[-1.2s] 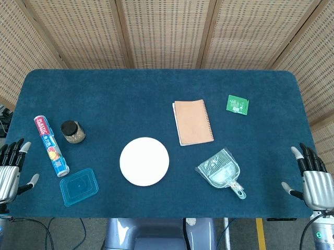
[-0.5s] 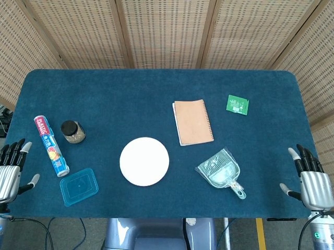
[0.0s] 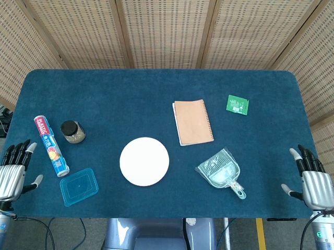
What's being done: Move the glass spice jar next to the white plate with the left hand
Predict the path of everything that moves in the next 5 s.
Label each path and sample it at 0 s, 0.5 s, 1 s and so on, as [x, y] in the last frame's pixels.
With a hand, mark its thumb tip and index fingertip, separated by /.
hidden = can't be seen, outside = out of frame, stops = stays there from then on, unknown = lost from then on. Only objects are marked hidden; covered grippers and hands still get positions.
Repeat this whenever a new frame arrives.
glass spice jar with black lid: [73, 132] [73, 132] [73, 132] [73, 132] [73, 132] [74, 131] [74, 121] [90, 135] [97, 151] [102, 158] [103, 158]
left robot hand: [41, 176]/[35, 144] [41, 162]/[41, 129] [53, 149]/[57, 118] [67, 142]/[73, 113] [74, 145]/[80, 118] [76, 140]/[79, 120] [76, 132]/[78, 112] [89, 148]/[95, 127] [94, 162]/[104, 143] [98, 170]/[109, 151] [97, 167]/[108, 146]
right robot hand: [282, 185]/[291, 149] [284, 185]/[293, 149] [285, 184]/[294, 148] [285, 182]/[294, 147] [288, 181]/[299, 146] [287, 181]/[297, 146] [289, 181]/[299, 146] stops

